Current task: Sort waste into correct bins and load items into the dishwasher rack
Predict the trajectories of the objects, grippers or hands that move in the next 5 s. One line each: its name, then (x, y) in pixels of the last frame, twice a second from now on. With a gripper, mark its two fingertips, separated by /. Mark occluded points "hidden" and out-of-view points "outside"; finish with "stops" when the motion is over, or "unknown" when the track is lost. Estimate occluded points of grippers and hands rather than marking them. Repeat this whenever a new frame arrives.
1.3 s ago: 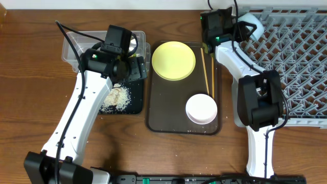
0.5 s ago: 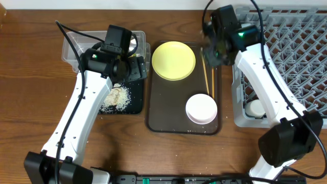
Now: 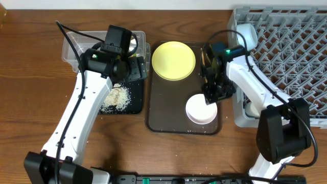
pale pink bowl: (201, 109) (203, 109) (204, 109) (206, 109) (202, 94) (241, 62) (282, 49) (273, 45) (266, 50) (261, 58) (252, 62)
robot's right gripper: (208, 104)/(217, 101) (214, 109)/(217, 108) (213, 99)/(224, 95) (218, 109)/(222, 108) (213, 105)/(213, 105) (280, 53)/(280, 53) (293, 57)/(293, 57) (280, 45)/(280, 45) (274, 49)/(274, 49) (258, 61)/(260, 60) (246, 70)/(253, 67)

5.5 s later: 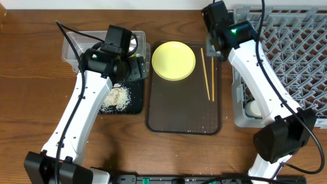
yellow plate: (174, 61) (173, 59) (172, 58) (173, 59) (174, 61) (172, 67) (229, 37) (275, 22) (279, 29) (275, 32) (276, 31)
robot's right gripper: (215, 46)/(227, 45) (194, 71)/(202, 72) (190, 76)/(195, 77) (187, 62)/(194, 63) (190, 70)/(196, 71) (194, 73)/(194, 73) (243, 37)/(243, 37) (321, 22)/(321, 22) (310, 23)/(310, 23) (277, 31)/(304, 30) (255, 6)/(280, 6)

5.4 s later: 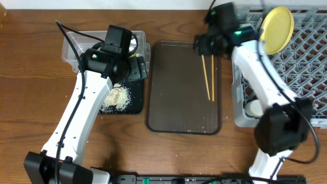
wooden chopstick: (205, 74) (205, 74) (205, 76) (204, 81) (217, 82) (238, 81) (260, 80) (264, 80) (264, 80) hidden hidden
robot's right gripper: (195, 48)/(211, 47) (200, 65)/(211, 65) (203, 73)/(210, 74) (204, 81)/(204, 81) (222, 59)/(222, 59) (284, 60)/(284, 60) (273, 70)/(286, 68) (229, 43)/(242, 40) (205, 72)/(215, 71) (208, 80)/(216, 79) (211, 83)/(211, 83)

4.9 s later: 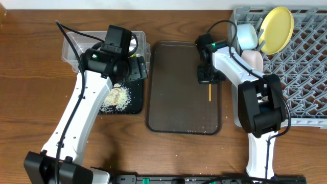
wooden chopstick: (210, 75) (221, 62) (297, 57) (285, 66) (273, 75) (266, 81) stops
robot's left gripper: (117, 76)/(141, 71) (117, 76)/(141, 71) (117, 76)/(141, 71) (117, 76)/(141, 71) (117, 76)/(141, 71) (117, 76)/(141, 71) (117, 76)/(141, 71) (117, 76)/(141, 71) (117, 76)/(141, 71) (117, 76)/(141, 71) (105, 61)/(130, 55)
robot's right gripper: (211, 83)/(211, 83) (223, 66)/(223, 66) (298, 58)/(298, 58) (279, 75)/(298, 73) (270, 56)/(302, 56) (287, 67)/outside (268, 80)/(304, 82) (242, 102)/(271, 101) (239, 105)/(267, 103) stops

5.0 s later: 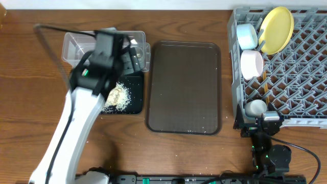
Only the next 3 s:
robot's left gripper: (105, 61)/(130, 55) (85, 81)/(112, 78) (87, 105)/(113, 103) stops

